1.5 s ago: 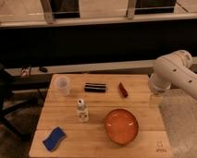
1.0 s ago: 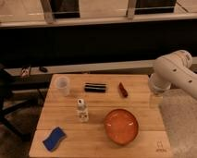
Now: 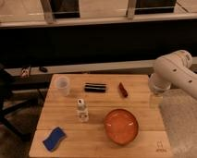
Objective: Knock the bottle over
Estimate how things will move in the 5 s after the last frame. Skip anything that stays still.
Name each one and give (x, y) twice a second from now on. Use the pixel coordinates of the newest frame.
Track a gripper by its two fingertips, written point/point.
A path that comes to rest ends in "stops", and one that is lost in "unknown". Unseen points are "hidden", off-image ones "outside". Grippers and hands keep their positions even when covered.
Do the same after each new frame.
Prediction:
robot's right gripper: (152, 115)/(146, 92) (152, 115)/(146, 92) (152, 115)/(146, 92) (143, 114)/(135, 92) (135, 114)/(127, 92) (126, 116)/(117, 94) (119, 118)/(108, 97) (115, 119)/(104, 98) (114, 121)/(103, 100) (112, 121)/(101, 101) (109, 121)/(100, 104)

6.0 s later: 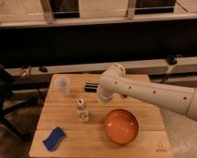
clear plastic bottle with white cap: (82, 111) (82, 111) (82, 111) (82, 112) (80, 114) (78, 115) (76, 117) (74, 119) (73, 121) (70, 123) (68, 125)
robot's right gripper: (99, 111)/(98, 110) (94, 111)/(93, 109) (90, 111)/(90, 110) (86, 112)/(85, 111) (83, 113)/(82, 112) (83, 116)/(82, 115) (83, 119)/(82, 118) (81, 121)/(80, 120) (79, 123)/(78, 122) (76, 125)/(75, 124) (74, 126)/(73, 126)

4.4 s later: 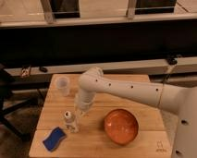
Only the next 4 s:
clear plastic bottle with white cap: (71, 122) (68, 124) (67, 126) (66, 128) (66, 131) (66, 142) hidden hidden hidden
robot's right gripper: (77, 124)/(76, 123) (74, 126)/(73, 125) (72, 128)/(71, 127) (71, 130)/(69, 129) (70, 132)/(68, 131) (69, 131)/(67, 130) (68, 131)/(66, 130) (68, 129)/(67, 129) (69, 129)/(68, 128)

